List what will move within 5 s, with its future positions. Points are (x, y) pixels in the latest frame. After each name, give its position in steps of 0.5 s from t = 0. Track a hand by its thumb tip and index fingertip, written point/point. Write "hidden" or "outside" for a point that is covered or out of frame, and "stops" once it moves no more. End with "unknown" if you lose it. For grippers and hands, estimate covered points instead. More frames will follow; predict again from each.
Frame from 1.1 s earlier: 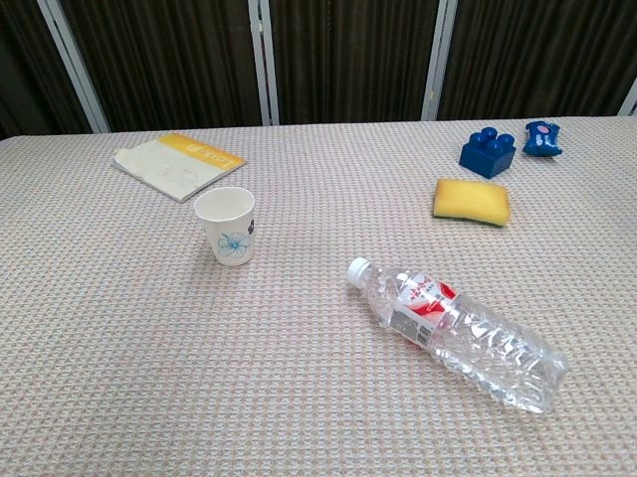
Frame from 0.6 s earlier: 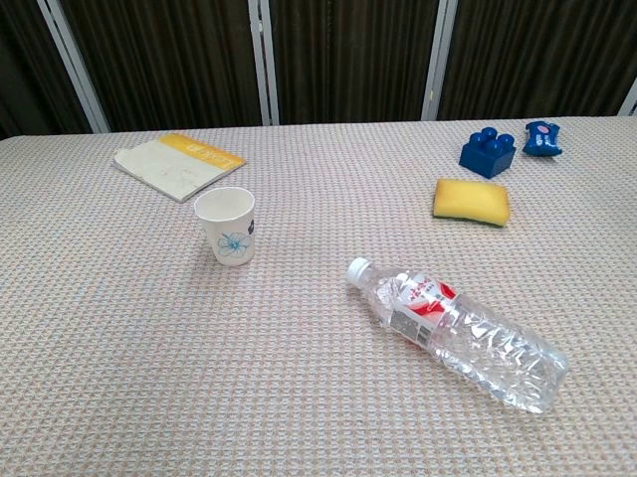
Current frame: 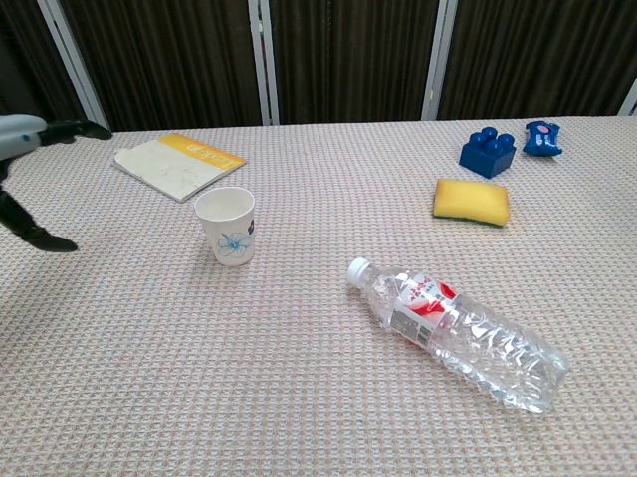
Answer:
white paper cup with blue flower: (229, 227) (229, 227) (229, 227) (232, 228) (237, 241) (200, 275) (169, 267) (166, 269) (165, 272) (180, 263) (197, 274)
left robot hand: (77, 247)/(110, 136) (181, 241)/(208, 163) (203, 230)/(224, 175) (221, 233)/(235, 193) (225, 239)/(230, 210) (188, 281)/(198, 240) (168, 287)/(198, 215) (174, 289)/(204, 243) (181, 300)/(201, 257) (206, 283)/(214, 238) (226, 284)/(220, 237)

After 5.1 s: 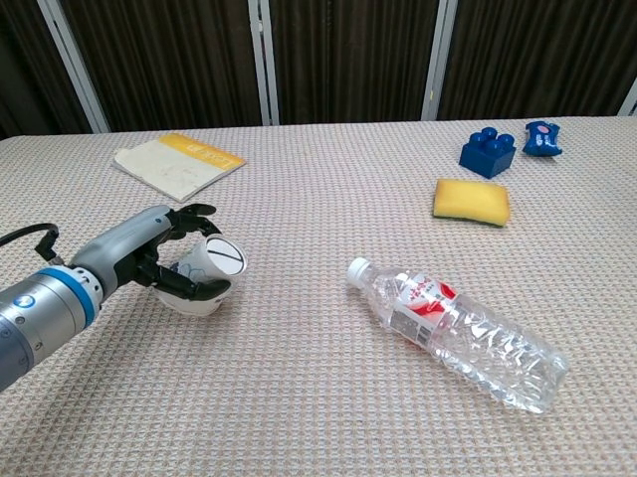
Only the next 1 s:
white paper cup with blue flower: (200, 276) (183, 278) (183, 278)
left robot hand: (230, 284)/(221, 236) (185, 288)/(198, 244) (94, 255)/(101, 151)

